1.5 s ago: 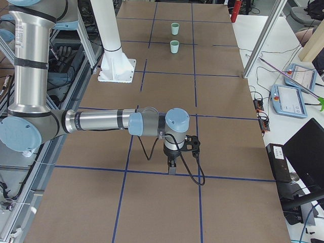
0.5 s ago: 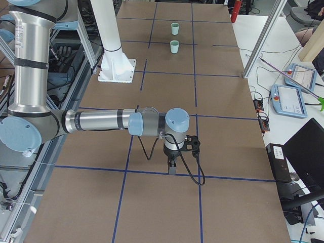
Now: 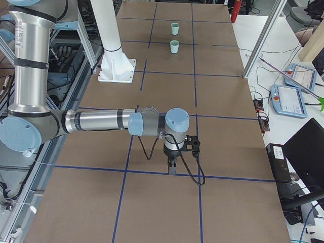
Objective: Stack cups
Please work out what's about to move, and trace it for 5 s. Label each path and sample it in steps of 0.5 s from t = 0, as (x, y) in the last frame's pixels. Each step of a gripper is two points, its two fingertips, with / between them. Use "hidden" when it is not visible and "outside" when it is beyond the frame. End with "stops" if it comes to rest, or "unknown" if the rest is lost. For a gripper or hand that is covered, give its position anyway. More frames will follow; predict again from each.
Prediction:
pale green cup: (175, 29) (175, 29) (175, 29) (175, 29) (175, 29) (175, 29) (175, 28) (175, 31) (175, 34) stops
robot's left gripper: outside/(180, 0) (182, 5)/(181, 8) (176, 12)/(177, 16) (171, 21)/(172, 25) (172, 23)/(173, 27) (172, 25)/(173, 28) (173, 27)/(173, 27) (177, 26)/(177, 26) (175, 34)/(175, 34) stops

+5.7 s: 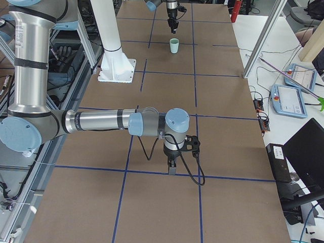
robot's left gripper: (173, 35)/(173, 36) (171, 33)/(175, 35) (178, 19)/(179, 22) (179, 2)/(178, 6) outside outside outside outside outside outside/(179, 1) outside/(179, 2)

